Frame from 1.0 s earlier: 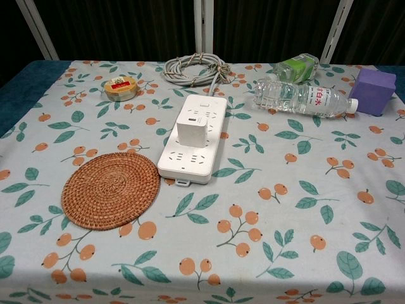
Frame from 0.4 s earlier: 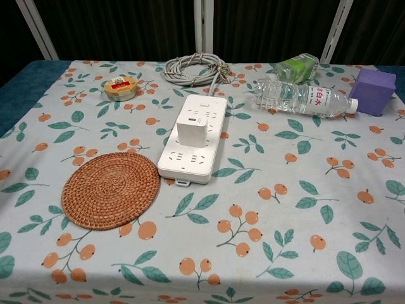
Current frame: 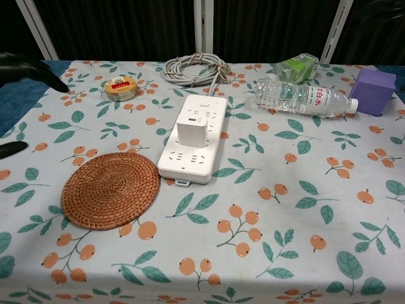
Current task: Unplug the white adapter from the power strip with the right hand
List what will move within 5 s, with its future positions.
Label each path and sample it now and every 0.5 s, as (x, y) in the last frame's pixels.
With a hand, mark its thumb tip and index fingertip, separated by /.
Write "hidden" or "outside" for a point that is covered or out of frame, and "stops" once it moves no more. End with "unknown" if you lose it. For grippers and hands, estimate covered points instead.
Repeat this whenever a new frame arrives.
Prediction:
white adapter: (192, 130) (192, 130) (192, 130) (192, 130) (192, 130) (193, 129) (196, 127) (198, 124) (204, 111) (249, 91) (302, 118)
left robot hand: (27, 144)/(68, 91) (150, 185)/(190, 153) (164, 193)/(199, 165) (165, 192)/(198, 164) (166, 192)/(199, 163) (168, 189)/(200, 161) (170, 187)/(201, 158) (170, 184)/(201, 156) (169, 179)/(200, 150) (140, 152)/(169, 112) (71, 112)/(94, 51)
right robot hand: (391, 52)/(352, 23) (258, 109)/(203, 69) (226, 129)/(181, 103) (212, 136)/(176, 120) (204, 140)/(173, 129) (205, 140)/(175, 129) (207, 137)/(179, 125) (209, 134)/(181, 122) (216, 120)/(188, 106) (261, 102)/(234, 82) (320, 121)/(295, 93)

